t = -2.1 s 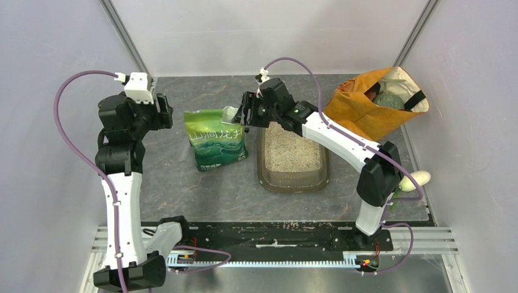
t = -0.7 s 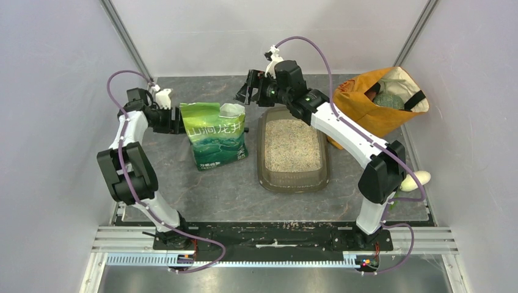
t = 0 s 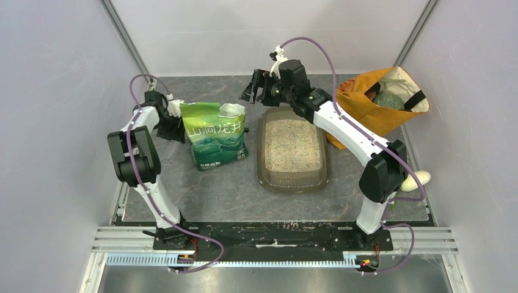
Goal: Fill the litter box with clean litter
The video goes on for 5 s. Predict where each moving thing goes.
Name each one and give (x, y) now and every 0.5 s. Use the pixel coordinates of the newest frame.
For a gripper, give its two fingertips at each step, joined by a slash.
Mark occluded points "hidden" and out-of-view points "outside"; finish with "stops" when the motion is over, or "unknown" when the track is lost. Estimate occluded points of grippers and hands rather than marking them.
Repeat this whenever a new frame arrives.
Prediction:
clear plastic scoop: hidden hidden hidden (171, 141) (148, 98) (212, 103) (238, 155) (254, 192) (257, 192) (258, 190) (261, 183)
robot's left gripper: (172, 140)/(183, 142) (167, 127)/(181, 131) (180, 130)/(191, 133) (176, 135)/(179, 136) (152, 85)/(156, 86) (222, 84)/(224, 88) (264, 167)/(262, 171) (271, 188)/(269, 191) (272, 191)/(270, 194) (275, 189)/(273, 192) (269, 172)/(265, 181)
robot's right gripper: (241, 97)/(257, 98) (242, 100)/(258, 102) (246, 99)/(262, 101) (248, 98)/(264, 99) (258, 96)/(276, 89) (288, 115)/(300, 88) (309, 163)/(306, 128) (298, 190)/(286, 161) (288, 185)/(280, 169) (287, 184)/(284, 178) (286, 179)/(284, 172)

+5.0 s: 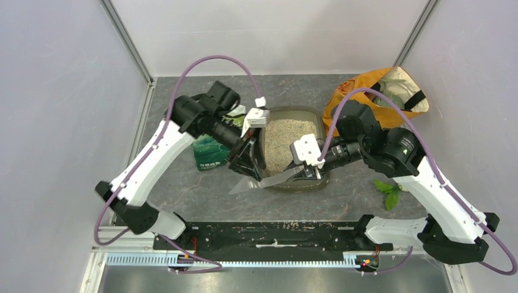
clear plastic scoop: (261, 182) (255, 139) (249, 93) (249, 97) (248, 102) (248, 107) (248, 107) (248, 107) (253, 103) (261, 97) (261, 99)
robot's left gripper: (267, 169)/(263, 179) (222, 114)/(230, 127) (221, 85)/(225, 94) (227, 91)/(227, 91) (232, 97)/(232, 98) (237, 104)/(237, 104) (236, 104)/(237, 105) (237, 105)/(237, 105) (224, 95)/(231, 100) (180, 87)/(197, 102) (194, 101)/(201, 114)
robot's right gripper: (286, 178)/(284, 171) (285, 137)/(287, 132) (290, 95)/(291, 93) (279, 93)/(280, 92) (274, 100)/(275, 99) (273, 106)/(274, 106) (272, 106)/(274, 107) (271, 108)/(272, 108) (272, 107)/(274, 107) (282, 98)/(285, 98) (280, 97)/(283, 98)

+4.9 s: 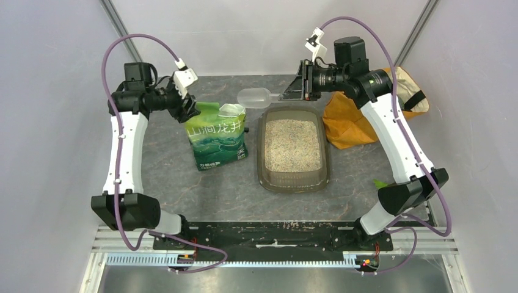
green litter bag: (215, 135) (216, 140) (218, 143) (219, 144) (221, 144) (222, 144) (224, 142) (225, 141) (225, 140) (222, 140) (220, 146)
clear plastic scoop: (262, 98) (256, 110) (252, 118) (251, 121) (250, 124) (250, 125) (251, 124) (251, 123) (252, 124) (252, 125) (253, 129)
robot's left gripper: (192, 98)/(201, 111) (202, 124)/(204, 127) (203, 129)/(203, 129) (209, 133)/(210, 136) (196, 140)/(203, 152) (196, 143)/(202, 152) (194, 137)/(203, 153) (200, 134)/(207, 151) (212, 140)/(214, 148) (211, 145)/(211, 145) (208, 148)/(208, 148)
robot's right gripper: (280, 97)/(283, 98) (275, 101)/(278, 101) (272, 112)/(275, 111) (266, 117)/(270, 116) (257, 124)/(261, 122) (257, 124)/(261, 123) stops

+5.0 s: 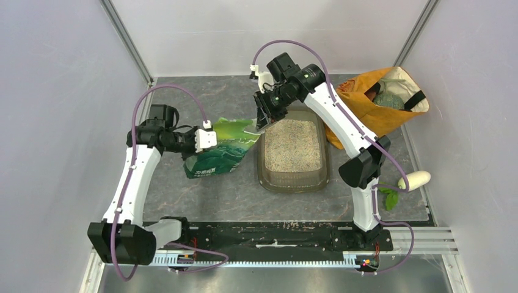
green litter bag: (220, 146) (217, 152) (216, 155) (214, 155) (217, 149) (225, 140) (231, 135) (233, 138) (232, 141) (234, 136) (235, 135)
clear plastic scoop: (253, 130) (249, 137) hidden hidden hidden hidden (254, 130) (268, 126) (282, 126) (295, 129) (307, 137)
robot's left gripper: (209, 149)/(209, 149) (205, 150)/(205, 150) (208, 151)/(208, 151) (210, 150)/(210, 150) (211, 145)/(211, 145) (218, 136)/(218, 136) (223, 134)/(223, 134) stops
robot's right gripper: (259, 128)/(262, 127) (253, 137)/(257, 137) (245, 145)/(249, 145) (238, 149)/(242, 148) (235, 149)/(238, 150) (246, 131)/(247, 132) (270, 128)/(272, 129) (286, 124)/(287, 126) (302, 125)/(303, 127) (320, 129)/(320, 132) (329, 134)/(331, 136)

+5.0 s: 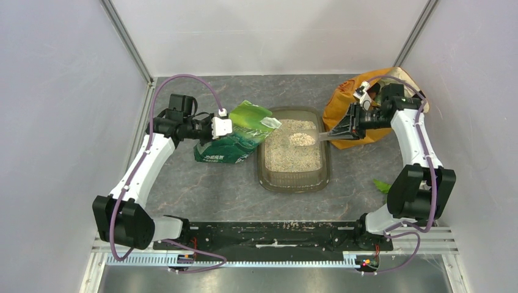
green litter bag: (236, 134) (236, 136) (232, 141) (230, 141) (231, 142) (230, 144) (229, 147) (230, 149) (225, 154) (222, 154) (227, 148)
clear plastic scoop: (308, 138) (309, 137) (296, 118) (289, 125) (284, 131) (273, 133) (263, 135) hidden hidden hidden hidden
robot's left gripper: (227, 134)/(227, 134) (226, 136)/(226, 136) (224, 140)/(224, 140) (224, 141)/(224, 141) (224, 141)/(224, 141) (224, 141)/(224, 141) (223, 142)/(223, 142) (226, 144)/(226, 144) (225, 149)/(225, 149) (223, 149)/(223, 149) (227, 139)/(227, 139)
robot's right gripper: (329, 134)/(331, 136) (320, 134)/(324, 134) (311, 117)/(315, 116) (307, 124)/(310, 123) (304, 127)/(306, 126) (288, 130)/(292, 129) (273, 131)/(277, 131) (259, 140)/(263, 140) (248, 146)/(252, 146) (239, 144)/(242, 146) (254, 131)/(255, 133)

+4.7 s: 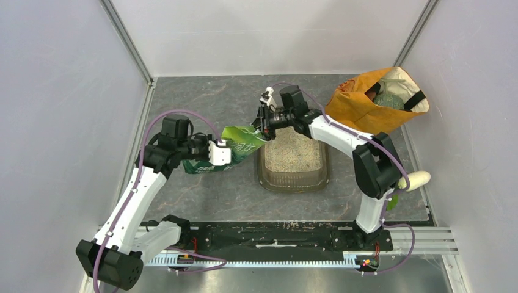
green litter bag: (223, 151) (230, 146) (237, 142) (236, 143) (238, 142) (239, 142) (238, 142) (238, 144) (237, 145) stops
clear plastic scoop: hidden hidden (272, 125) (287, 124) (302, 127) (312, 131) (308, 128) (294, 124) (278, 128) (265, 134) (260, 138)
robot's left gripper: (223, 145)/(223, 145) (229, 138)/(229, 138) (233, 138)/(233, 138) (234, 138)/(234, 138) (234, 138)/(234, 138) (234, 138)/(234, 138) (234, 138)/(234, 138) (234, 140)/(234, 140) stops
robot's right gripper: (242, 139)/(244, 141) (266, 128)/(267, 131) (289, 123)/(290, 126) (309, 123)/(309, 126) (327, 131)/(327, 134) (328, 135)/(331, 136) (326, 122)/(330, 121) (312, 122)/(315, 120) (293, 128)/(296, 125) (274, 127)/(278, 126) (265, 137)/(269, 136)

